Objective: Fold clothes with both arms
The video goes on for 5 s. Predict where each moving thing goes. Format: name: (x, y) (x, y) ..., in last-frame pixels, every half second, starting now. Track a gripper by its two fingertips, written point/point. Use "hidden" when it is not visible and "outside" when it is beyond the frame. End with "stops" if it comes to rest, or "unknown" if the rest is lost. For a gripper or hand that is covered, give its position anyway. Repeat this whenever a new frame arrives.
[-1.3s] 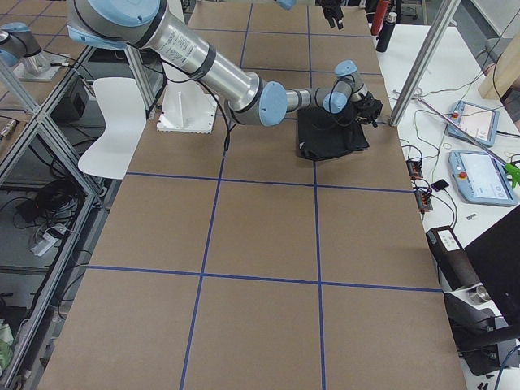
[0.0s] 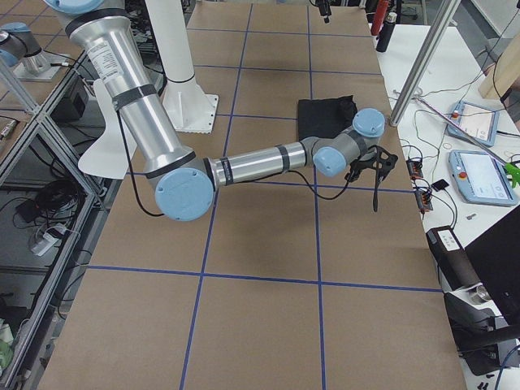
robot's left gripper: (327, 14)/(323, 21) (322, 2)/(315, 10) outside/(309, 1) outside/(302, 1) outside/(302, 0) stops
robot's right gripper: (351, 187)/(349, 190) (322, 238)/(320, 262) (304, 245)/(306, 274) (291, 240)/(292, 269) (288, 242)/(288, 271) (293, 229)/(291, 257) (295, 229)/(293, 258) (290, 228)/(288, 257) stops

